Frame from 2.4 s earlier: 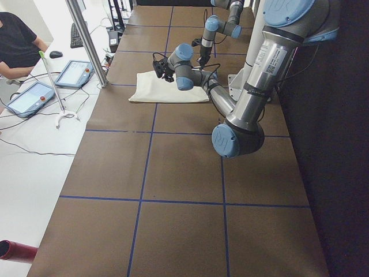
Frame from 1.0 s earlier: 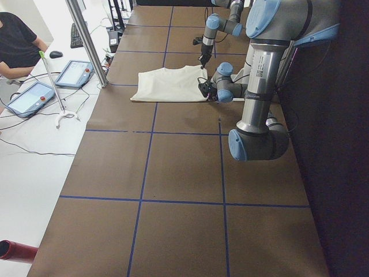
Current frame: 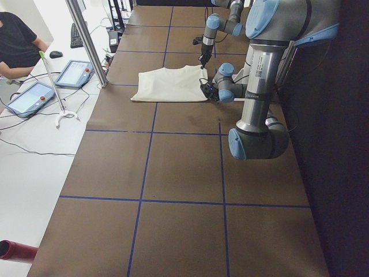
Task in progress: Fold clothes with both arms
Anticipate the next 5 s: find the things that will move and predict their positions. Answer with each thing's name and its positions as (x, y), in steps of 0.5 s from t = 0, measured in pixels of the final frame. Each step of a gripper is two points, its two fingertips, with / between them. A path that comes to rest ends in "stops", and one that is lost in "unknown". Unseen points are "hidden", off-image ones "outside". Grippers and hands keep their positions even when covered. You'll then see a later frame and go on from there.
cream-white shirt: (172, 85) (176, 83) (178, 83) (177, 83) (172, 84) (169, 84) (166, 84) stops
robot's left gripper: (208, 99)/(208, 99) (212, 90)/(212, 90) (214, 77)/(213, 77) (184, 75)/(184, 75) (168, 81)/(168, 80) (161, 87)/(161, 86) (154, 89)/(154, 89) (150, 90)/(149, 87) (149, 88)/(148, 85) (147, 83)/(147, 81) (146, 82)/(145, 80)
robot's right gripper: (202, 69)/(203, 69) (208, 67)/(208, 67) (213, 58)/(213, 58) (192, 59)/(192, 59) (175, 64)/(176, 64) (167, 68)/(167, 68) (162, 69)/(162, 69) (159, 68)/(160, 68) (152, 62)/(160, 60) (162, 69)/(167, 67) (169, 78)/(169, 78)

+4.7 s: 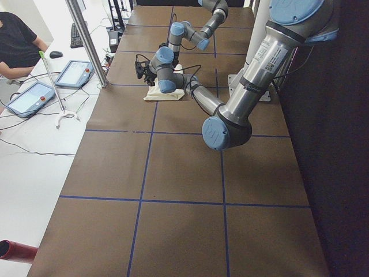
robot's left gripper: (146, 82)/(146, 80) (146, 82)/(145, 81) (146, 82)/(146, 80) (147, 84)/(147, 82) (153, 93)/(153, 92) (170, 89)/(170, 89) (179, 92)/(179, 92) (180, 95)/(180, 95) (181, 99)/(181, 99) (178, 105)/(178, 105) (170, 125)/(170, 124)
robot's right gripper: (168, 75)/(170, 74) (164, 77)/(164, 77) (149, 68)/(149, 68) (143, 56)/(143, 56) (151, 36)/(151, 36) (160, 28)/(160, 28) (162, 27)/(162, 27) (162, 27)/(162, 27) (162, 26)/(162, 26) (171, 21)/(171, 21) (179, 12)/(179, 12)

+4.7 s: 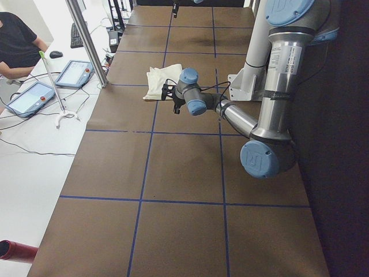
robot's left gripper: (175, 112)/(175, 111) (167, 134)/(167, 134) (159, 160)/(164, 147) (167, 177)/(174, 158) (162, 185)/(168, 165) (158, 202)/(164, 182) (159, 203)/(164, 182) (162, 200)/(165, 179) (164, 200)/(170, 181) stops
robot's right gripper: (176, 18)/(176, 18) (181, 9)/(181, 9) (182, 6)/(183, 3) (179, 7)/(181, 2) (177, 7)/(179, 2) (180, 6)/(181, 2) (182, 7)/(184, 2) stops

